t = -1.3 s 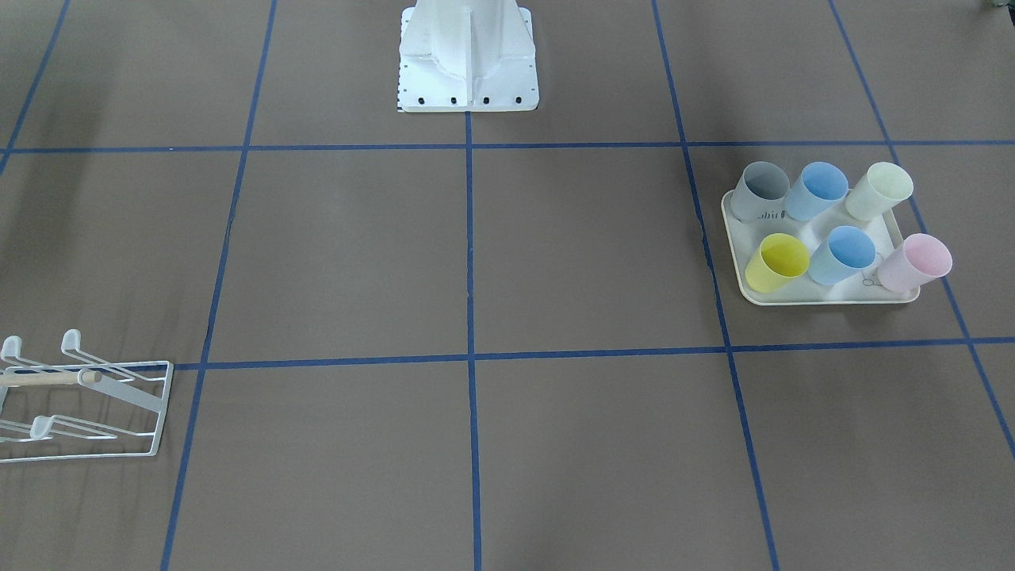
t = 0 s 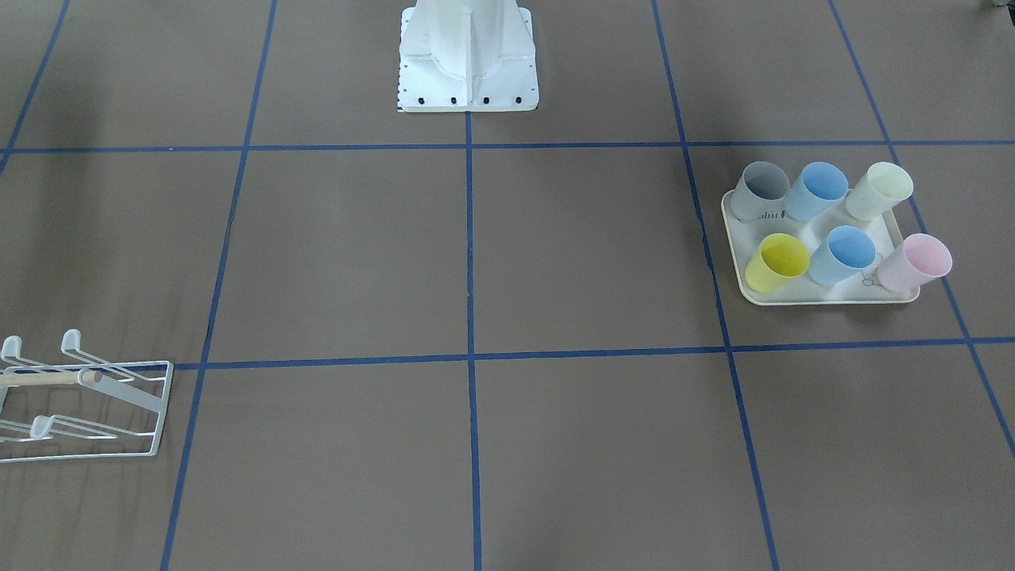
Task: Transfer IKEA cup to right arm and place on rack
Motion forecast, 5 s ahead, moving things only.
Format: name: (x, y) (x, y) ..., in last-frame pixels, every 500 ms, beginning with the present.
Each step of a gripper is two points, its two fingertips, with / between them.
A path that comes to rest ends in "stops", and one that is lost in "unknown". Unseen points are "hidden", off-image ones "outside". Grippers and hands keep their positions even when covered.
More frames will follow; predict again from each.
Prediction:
pink cup: (913, 263) (913, 263) (913, 263) (913, 263) (913, 263) (913, 263) (913, 263) (913, 263) (911, 261) (914, 255) (952, 240)
robot's left gripper: outside outside outside outside outside/(978, 258) (1000, 277)/(944, 258) (979, 281)/(932, 265) (956, 275)/(938, 269) (946, 267)/(938, 264) (939, 261)/(938, 261) (1003, 255)/(1002, 255)
robot's right gripper: outside outside (9, 199)/outside (214, 185)/(158, 231) (332, 178)/(283, 227) (403, 170)/(359, 222) (420, 163)/(378, 215) (418, 164)/(376, 216) (416, 166)/(374, 217) (418, 165)/(376, 216) (430, 158)/(390, 210)

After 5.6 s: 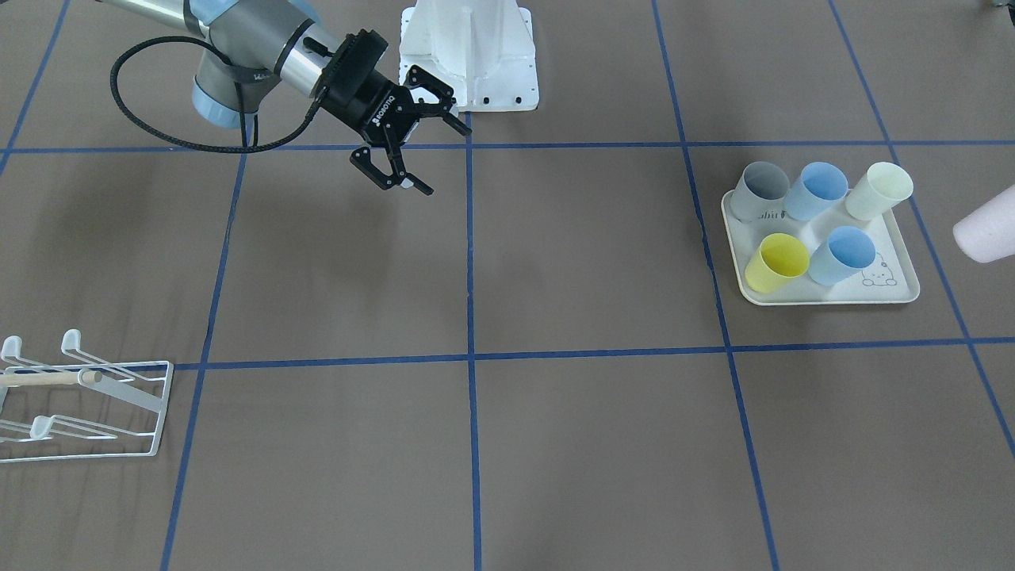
pink cup: (994, 224) (876, 162) (751, 117) (611, 112) (511, 109) (509, 114) (506, 118) (504, 120) (504, 118) (465, 161) (427, 203)
robot's left gripper: outside (916, 151)/(915, 150) (710, 133)/(709, 132) (570, 121)/(570, 120) (543, 127)/(543, 126) (539, 137)/(538, 136) (538, 136)/(537, 135) (538, 135)/(537, 134) (559, 142)/(539, 121) (623, 168)/(585, 134) (717, 184)/(661, 154)
robot's right gripper: (466, 136)/(432, 190) (476, 122)/(450, 174) (490, 125)/(468, 172) (507, 122)/(486, 168) (509, 118)/(488, 164) (510, 115)/(490, 161) (512, 117)/(494, 158) (514, 117)/(499, 152) (512, 117)/(497, 151) (496, 139)/(476, 172) (422, 203)/(396, 232)

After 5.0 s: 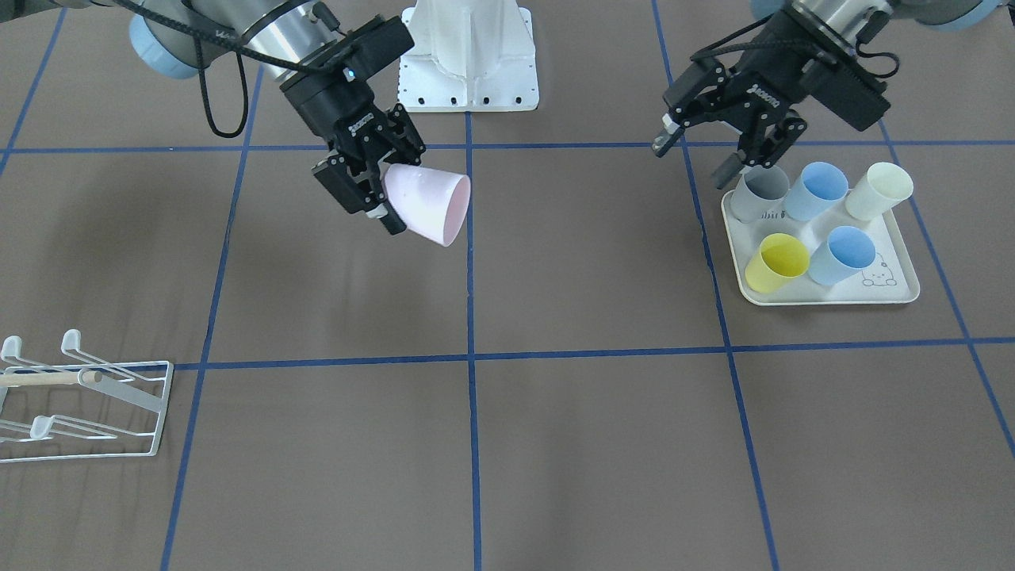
pink cup: (427, 203) hidden hidden hidden hidden hidden hidden hidden (2, 424) (11, 429) (21, 435)
robot's left gripper: (713, 184)/(658, 154) (862, 201)/(787, 176) (904, 189)/(827, 165) stops
robot's right gripper: (425, 200)/(399, 229) (258, 290)/(225, 319) outside outside outside outside outside outside outside outside outside

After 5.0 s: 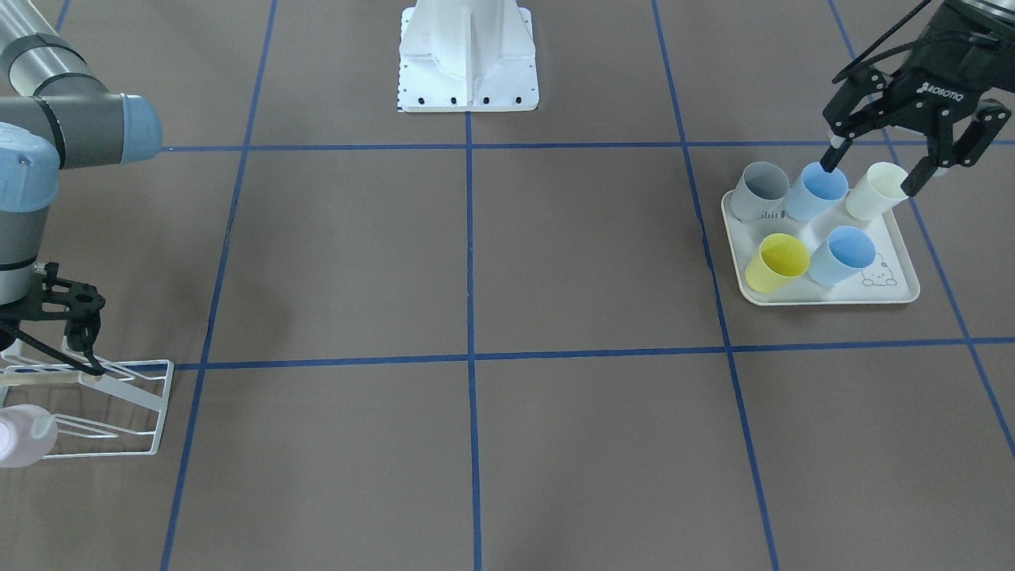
light blue cup: (842, 255) (842, 255) (842, 255) (842, 255) (842, 255) (842, 255) (843, 257) (845, 258) (841, 252) (845, 227) (849, 202)
robot's left gripper: (902, 192)/(827, 170) (910, 200)/(833, 178) (963, 228)/(884, 204) (976, 270)/(904, 248) (954, 272)/(891, 255) (902, 258)/(846, 245) (878, 261)/(835, 253) (875, 260)/(847, 254) (863, 257)/(861, 257) (889, 259)/(888, 259) (959, 251)/(957, 250)
robot's right gripper: outside (2, 351)/outside (214, 268)/(148, 315) (387, 189)/(333, 232) (417, 175)/(365, 216) (419, 172)/(367, 213) (420, 170)/(368, 211) (420, 168)/(368, 209) (421, 168)/(369, 209) (424, 166)/(373, 208) (455, 155)/(409, 202)

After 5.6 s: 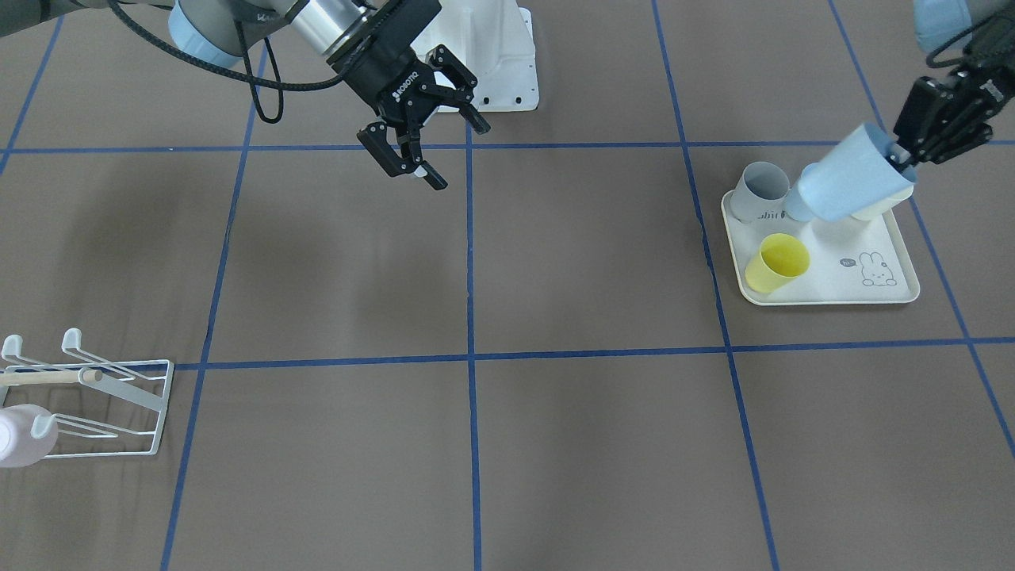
light blue cup: (853, 174) (709, 136) (597, 109) (560, 107) (522, 105) (511, 107) (509, 111) (503, 121) (498, 131) (492, 142) (382, 211)
robot's left gripper: (876, 185)/(874, 184) (688, 138)/(687, 137) (574, 115)/(573, 113) (549, 112)/(547, 111) (535, 119)/(534, 118) (531, 126)/(530, 125) (531, 127)/(530, 126) (532, 132)/(527, 129) (569, 149)/(531, 117) (647, 176)/(600, 143) (812, 186)/(764, 149)
robot's right gripper: (483, 133)/(444, 183) (494, 123)/(462, 177) (496, 116)/(469, 168) (502, 108)/(475, 160) (505, 104)/(478, 156) (505, 101)/(478, 153) (506, 107)/(482, 152) (507, 112)/(488, 149) (506, 115)/(488, 150) (490, 135)/(468, 170) (425, 200)/(396, 231)

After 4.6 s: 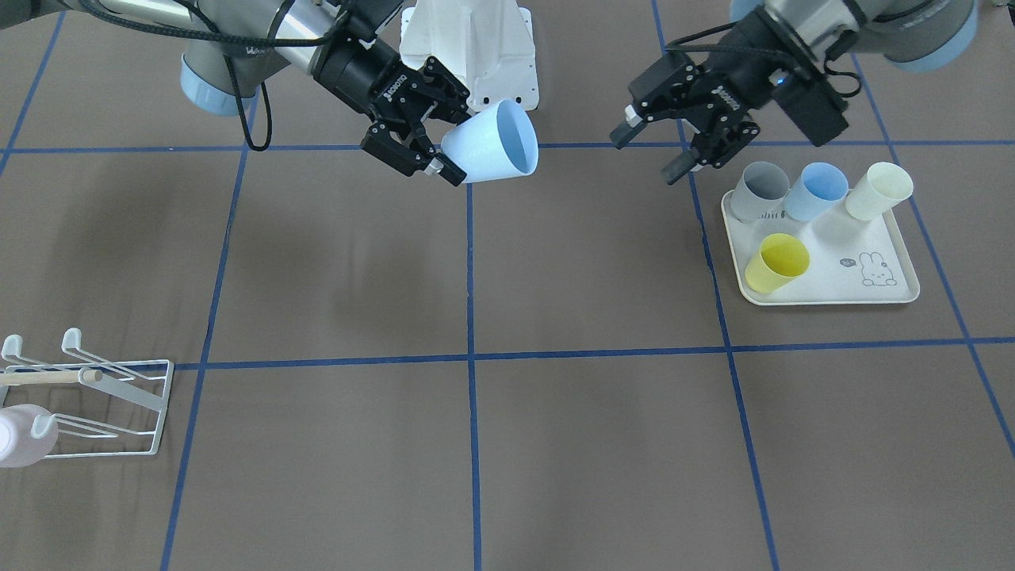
light blue cup: (492, 143) (367, 220) (243, 297) (108, 356) (11, 399) (18, 416) (28, 423) (41, 421) (55, 420) (64, 424) (69, 436)
robot's left gripper: (662, 178)/(615, 144) (831, 189)/(782, 152) outside/(950, 174) outside stops
robot's right gripper: (485, 142)/(463, 176) (413, 208)/(383, 238) (256, 281)/(225, 311) (23, 343)/(4, 379) outside outside outside outside outside/(3, 428) (4, 384)/(17, 431) (14, 384)/(24, 431)

